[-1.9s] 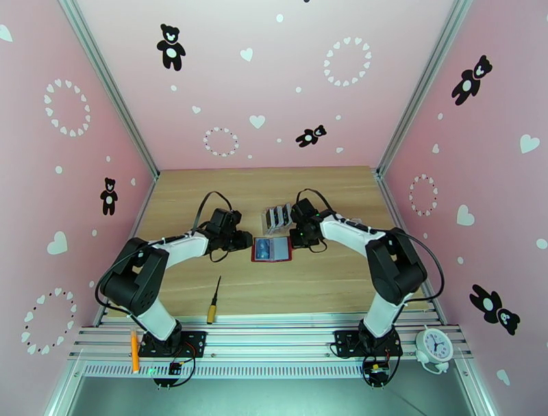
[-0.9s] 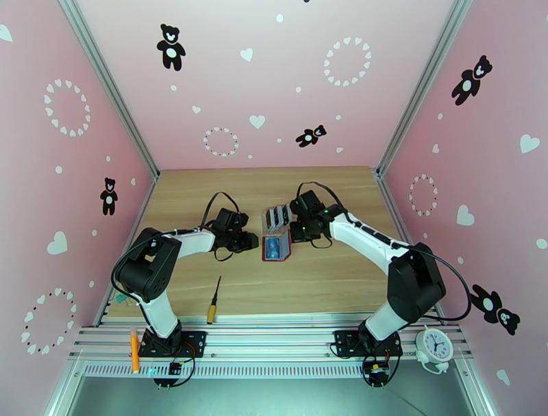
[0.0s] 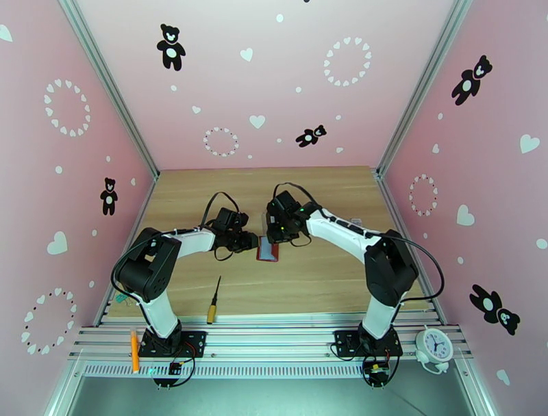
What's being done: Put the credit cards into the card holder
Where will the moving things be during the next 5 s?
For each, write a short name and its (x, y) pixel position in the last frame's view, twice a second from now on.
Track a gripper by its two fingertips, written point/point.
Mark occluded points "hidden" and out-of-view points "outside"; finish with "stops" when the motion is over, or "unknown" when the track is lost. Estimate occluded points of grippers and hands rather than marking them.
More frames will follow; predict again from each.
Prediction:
left gripper: (259, 244)/(259, 241) (256, 244)/(256, 241) (241, 240)/(241, 235) (243, 241)/(243, 236) (248, 242)/(248, 237) (255, 242)/(255, 238) (258, 240)/(258, 236) (261, 238)/(261, 234) (267, 243)/(267, 239) stops
right gripper: (268, 240)/(267, 230) (256, 240)/(255, 230) (251, 241)/(250, 232) (251, 248)/(250, 239) (254, 248)/(253, 238) (261, 247)/(261, 238) (259, 251)/(259, 242) (259, 252)/(258, 242) (274, 248)/(274, 238) stops

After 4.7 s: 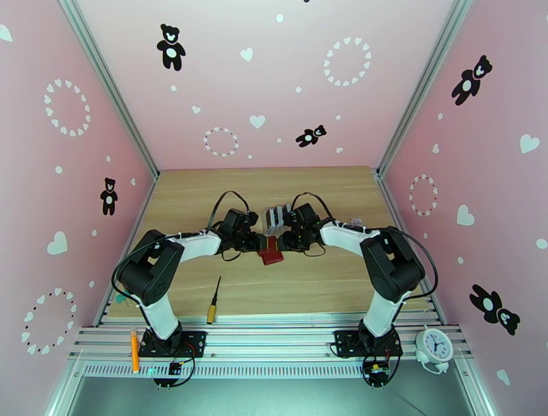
red card holder wallet: (271, 251) (270, 251) (270, 251) (269, 252) (269, 251) (269, 250) (271, 243) (282, 240) (293, 243) (293, 246) (290, 249)
left gripper: (266, 246)/(266, 241) (264, 246)/(264, 242) (263, 247)/(263, 243) (261, 247)/(261, 243) (261, 247)/(261, 243) (261, 247)/(261, 243) (261, 244)/(261, 240) (257, 242)/(257, 238) (253, 242)/(253, 238) (249, 241)/(249, 237) (246, 241)/(246, 236)
right gripper: (277, 247)/(277, 239) (276, 248)/(275, 240) (274, 248)/(274, 241) (272, 248)/(272, 243) (270, 248)/(270, 243) (270, 247)/(270, 244) (273, 242)/(273, 238) (282, 238)/(281, 235) (289, 242)/(288, 239) (288, 248)/(285, 246) (283, 253)/(280, 251)

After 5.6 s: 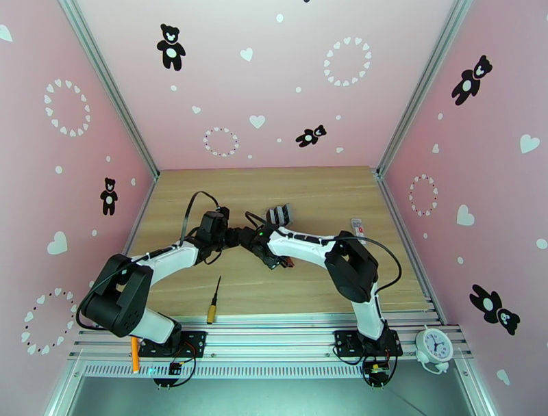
red card holder wallet: (282, 254) (277, 255) (273, 258) (269, 261) stops
left gripper: (244, 240)/(244, 235) (244, 240)/(244, 235) (243, 240)/(243, 236) (242, 240)/(242, 236) (242, 240)/(242, 236) (244, 240)/(244, 236) (245, 240)/(245, 235) (250, 243)/(250, 239) (255, 247)/(255, 243) (258, 251)/(258, 247) (260, 255)/(260, 251)
right gripper: (275, 259)/(272, 258) (271, 259)/(267, 257) (266, 262)/(261, 258) (260, 264)/(255, 258) (259, 263)/(253, 256) (258, 261)/(252, 254) (258, 259)/(251, 251) (264, 258)/(258, 249) (270, 257)/(264, 249) stops

